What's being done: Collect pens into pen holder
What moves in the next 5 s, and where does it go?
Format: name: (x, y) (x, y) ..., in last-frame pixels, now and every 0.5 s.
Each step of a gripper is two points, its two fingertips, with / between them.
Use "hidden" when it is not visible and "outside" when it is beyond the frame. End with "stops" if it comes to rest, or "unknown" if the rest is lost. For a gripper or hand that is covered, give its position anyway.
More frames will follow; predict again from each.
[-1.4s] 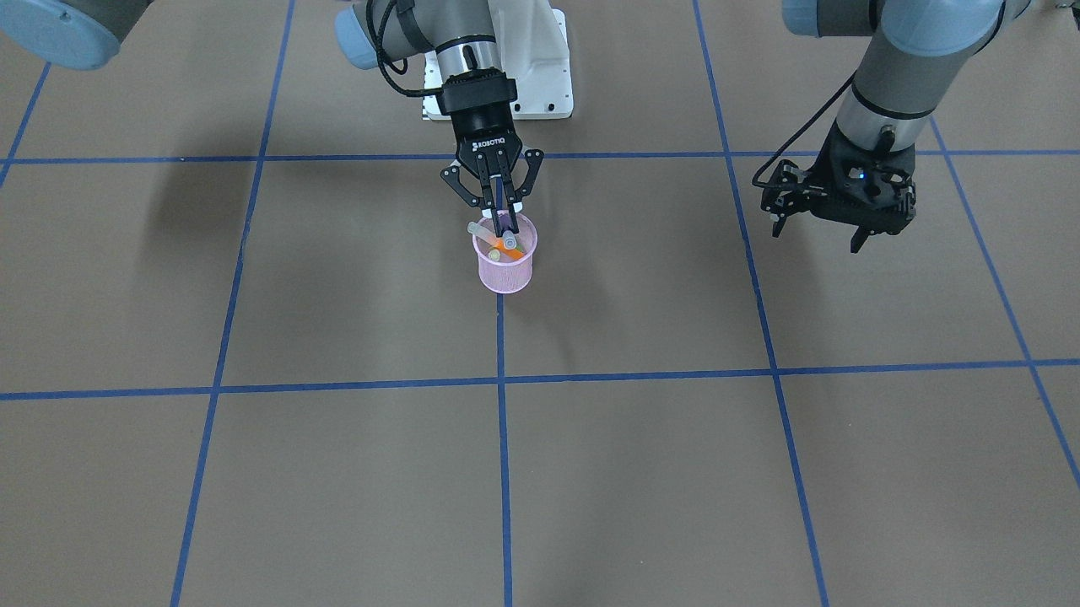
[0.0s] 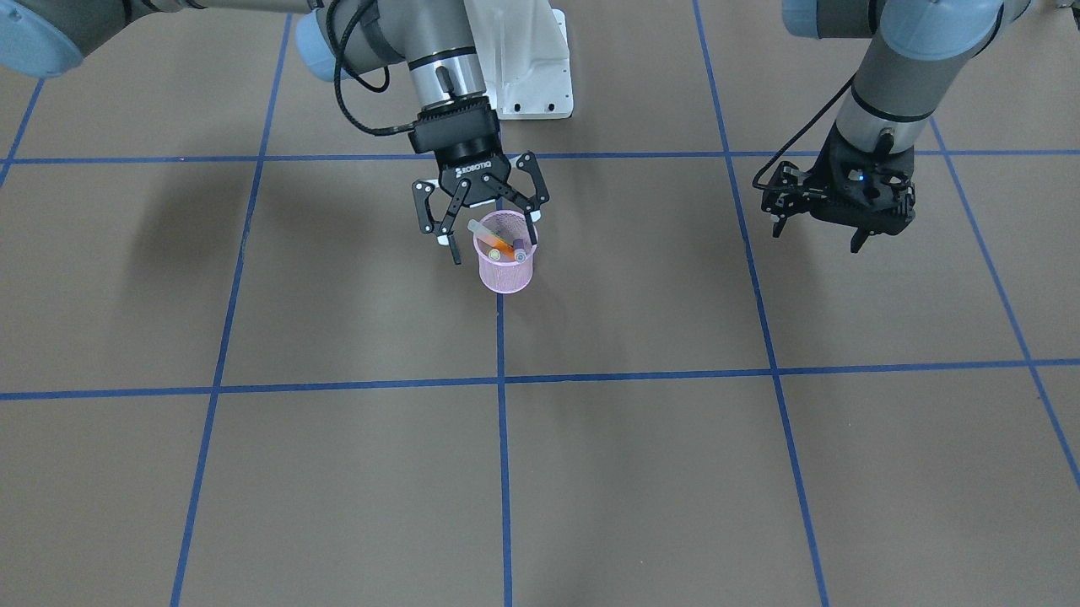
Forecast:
robot's left gripper: (850, 247)/(779, 233) (895, 236)/(825, 228) (1037, 197)/(968, 187) outside outside outside outside outside outside stops
robot's right gripper: (536, 242)/(468, 261) (398, 327)/(321, 334) (144, 362)/(53, 377) outside outside outside outside outside outside outside outside

